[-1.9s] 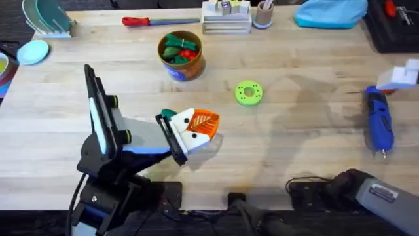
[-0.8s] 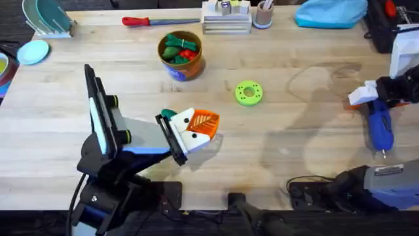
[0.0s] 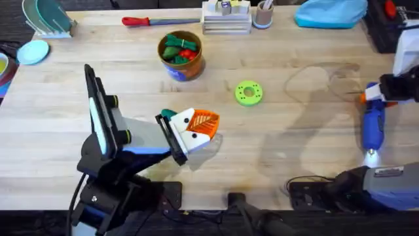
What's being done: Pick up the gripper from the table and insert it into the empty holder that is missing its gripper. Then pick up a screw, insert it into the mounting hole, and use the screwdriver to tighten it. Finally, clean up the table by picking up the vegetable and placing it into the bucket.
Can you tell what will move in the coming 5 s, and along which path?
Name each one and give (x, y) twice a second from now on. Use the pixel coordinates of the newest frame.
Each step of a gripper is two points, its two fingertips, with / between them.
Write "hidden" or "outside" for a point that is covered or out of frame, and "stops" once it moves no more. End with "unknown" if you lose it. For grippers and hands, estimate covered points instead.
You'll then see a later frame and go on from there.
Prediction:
blue electric screwdriver: (374, 117) (403, 88) (379, 28) (332, 13) (269, 29) (205, 45) (191, 49) (189, 51) (186, 52) (187, 50) (188, 47)
right gripper: (361, 99)/(388, 104) (399, 64)/(418, 69) outside outside outside (175, 29)/(186, 12) (173, 30)/(184, 14) (171, 32)/(182, 16) (169, 34)/(180, 19) (170, 31)/(181, 15) (171, 28)/(182, 12)

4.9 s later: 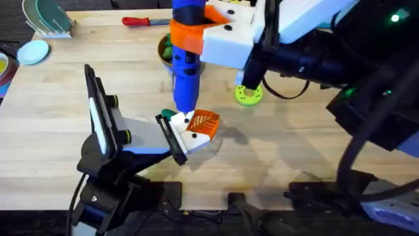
blue electric screwdriver: (188, 47) (188, 48) (188, 52) (187, 51) (221, 20) (292, 33) hidden hidden hidden (299, 67) hidden
left gripper: (219, 115)/(219, 117) (219, 115)/(219, 117) (219, 115)/(219, 117) (219, 115)/(219, 117) (219, 115)/(219, 117) (219, 115)/(219, 117) (216, 111)/(222, 122) (212, 106)/(226, 128) (206, 101)/(227, 129) (190, 92)/(217, 110) (149, 92)/(192, 91)
right gripper: (171, 28)/(182, 11) (171, 29)/(182, 13) (171, 33)/(181, 18) (170, 33)/(181, 18) (210, 6)/(222, 3) (269, 25)/(288, 16) (282, 47)/(298, 31) (282, 66)/(292, 45) (280, 82)/(288, 54) (267, 80)/(288, 47) (261, 75)/(283, 44)

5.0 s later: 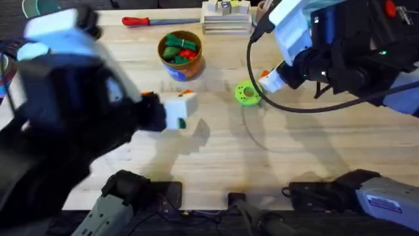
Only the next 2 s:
dark green toy vegetable: (174, 119) (174, 119) (173, 119) (173, 119) (172, 68)
left gripper: (149, 92)/(192, 91) (144, 110)/(189, 98) (155, 115)/(185, 108) (165, 120)/(181, 117) (164, 70)/(179, 64)

